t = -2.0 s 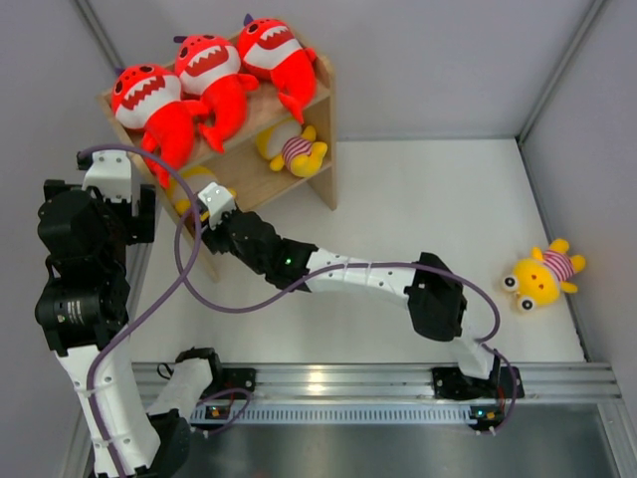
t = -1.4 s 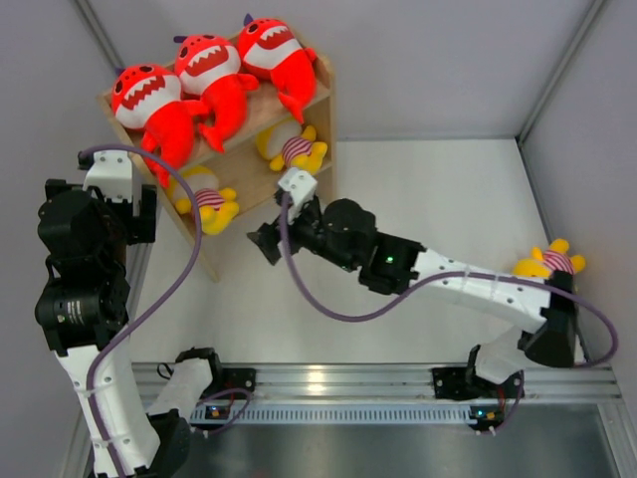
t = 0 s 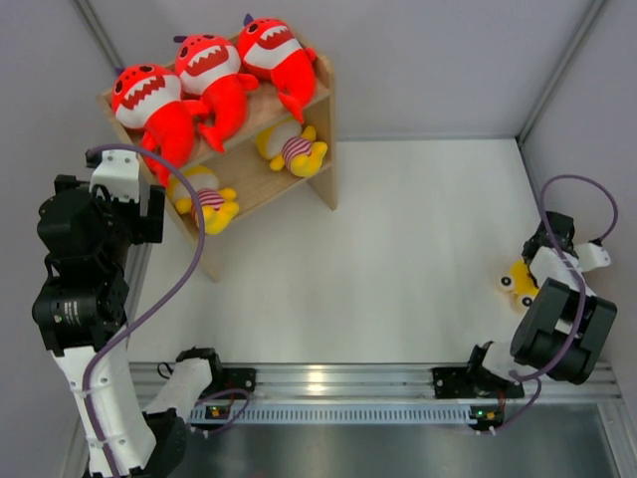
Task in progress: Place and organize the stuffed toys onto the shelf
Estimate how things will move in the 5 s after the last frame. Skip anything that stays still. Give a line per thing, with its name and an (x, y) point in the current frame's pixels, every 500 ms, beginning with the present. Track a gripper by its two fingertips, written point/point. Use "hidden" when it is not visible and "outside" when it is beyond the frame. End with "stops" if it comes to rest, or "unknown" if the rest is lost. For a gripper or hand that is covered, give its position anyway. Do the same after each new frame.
yellow striped frog plush: (538, 274) (493, 226) (420, 168) (398, 171) (380, 177) (372, 181) (359, 191) (356, 204) (349, 224) (353, 250) (348, 259)
robot's left gripper: (94, 201)/(150, 207) (149, 193)/(192, 209) (209, 174)/(236, 191) (291, 199)/(310, 236) (336, 208)/(350, 247) (355, 210)/(356, 213) (341, 218)/(342, 219) (334, 224)/(335, 226) (323, 245)/(323, 247) (322, 265)/(322, 267) (320, 269)/(320, 271)
robot's right gripper: (542, 270)/(547, 283) (499, 226)/(500, 227) (426, 165)/(427, 166) (404, 170)/(405, 171) (385, 177)/(385, 178) (377, 180)/(377, 181) (365, 192)/(367, 193) (353, 194)/(364, 197) (383, 201)/(412, 187) (376, 228)/(385, 195) (358, 248)/(358, 221)

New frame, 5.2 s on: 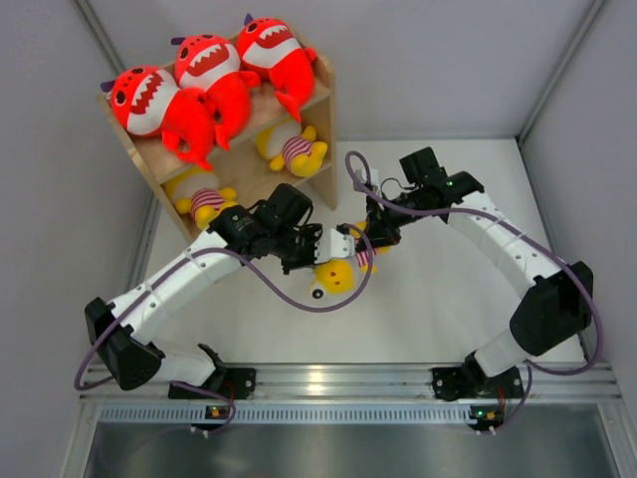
yellow striped frog plush: (346, 263) (341, 227) (308, 181) (284, 165) (269, 169) (254, 169) (245, 167) stops
robot's left gripper: (314, 263)/(314, 266) (272, 194)/(290, 236) (164, 160)/(213, 195) (135, 172)/(190, 202) (138, 177)/(191, 208) (138, 179)/(191, 210) (139, 182)/(192, 214) (140, 183)/(193, 214) (123, 188)/(178, 214) (77, 203)/(138, 211) (73, 226)/(127, 225)
robot's right gripper: (356, 247)/(356, 246) (362, 218)/(363, 218) (343, 192)/(344, 193) (300, 179)/(301, 181) (287, 188)/(288, 190) (270, 174)/(271, 176) (259, 175)/(263, 184) (254, 170)/(265, 192) (269, 180)/(293, 190) (404, 178)/(440, 185) (477, 179)/(506, 200)

